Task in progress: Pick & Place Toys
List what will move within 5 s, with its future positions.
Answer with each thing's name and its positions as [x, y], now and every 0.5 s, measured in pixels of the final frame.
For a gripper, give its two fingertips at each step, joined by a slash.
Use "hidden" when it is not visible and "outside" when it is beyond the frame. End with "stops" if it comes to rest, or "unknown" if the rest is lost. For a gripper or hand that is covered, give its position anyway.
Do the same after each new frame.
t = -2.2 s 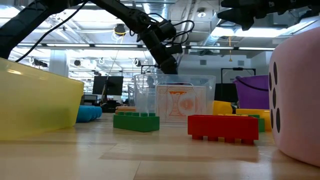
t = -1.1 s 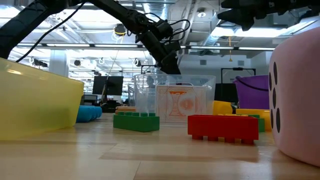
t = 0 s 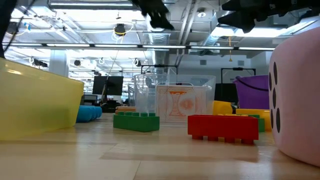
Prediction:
robot's left gripper: [172, 28]/[167, 13] outside outside outside outside outside outside outside outside outside outside
robot's right gripper: [222, 8]/[218, 20] [228, 27]/[225, 41] [227, 33]/[225, 49] [214, 17]/[213, 38] outside outside outside/[221, 3] outside/[235, 27] outside outside outside

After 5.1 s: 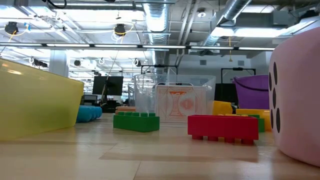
robot's right gripper: outside outside outside outside outside/[309, 52] outside/[317, 68] outside outside outside/[318, 103] outside outside

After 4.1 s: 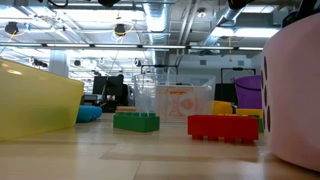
robot's right gripper: outside/[319, 103] outside outside outside outside outside outside outside outside outside outside

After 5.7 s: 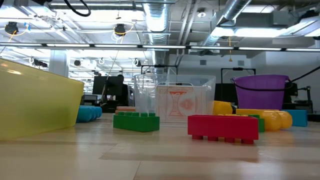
pink plush die: hidden hidden hidden [143, 37] [146, 53] [149, 69] [150, 81] [149, 87] [147, 93] [145, 93] [144, 88]
robot's left gripper: outside outside [139, 7]/[144, 7] [144, 39]/[149, 38] [157, 66]/[160, 68] [156, 71]/[158, 73] [153, 86]/[153, 89] [151, 95]/[151, 99] [148, 95]/[147, 99] [149, 88]/[149, 92] [148, 83]/[147, 86]

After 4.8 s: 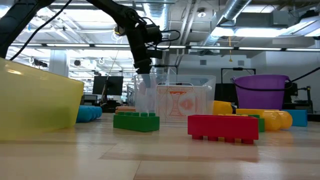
pink plush die: [145, 88] [143, 89] [141, 94] [141, 96] [142, 97] [145, 101] stops
robot's left gripper: [149, 83]/[149, 86] [147, 84]/[146, 86] [144, 86]/[145, 88] [144, 88]/[144, 89] [146, 87]/[146, 88] [147, 85]/[148, 86] [149, 65]/[150, 64] [150, 7]/outside outside outside [128, 23]/[126, 18]

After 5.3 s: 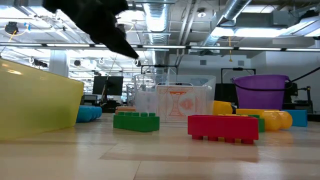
brown toy block: [126, 111] [126, 111] [126, 111] [126, 111] [124, 111] [123, 112] [117, 89] [109, 53] [96, 35] hidden hidden
robot's left gripper: [138, 58]/[133, 53] [133, 88]/[122, 89] [131, 102]/[122, 105] [131, 112]/[124, 117] [130, 118]/[123, 123] [126, 119]/[123, 122] [117, 100]/[113, 101] [112, 56]/[107, 53] [101, 44]/[95, 39] [42, 38]/[26, 28] outside

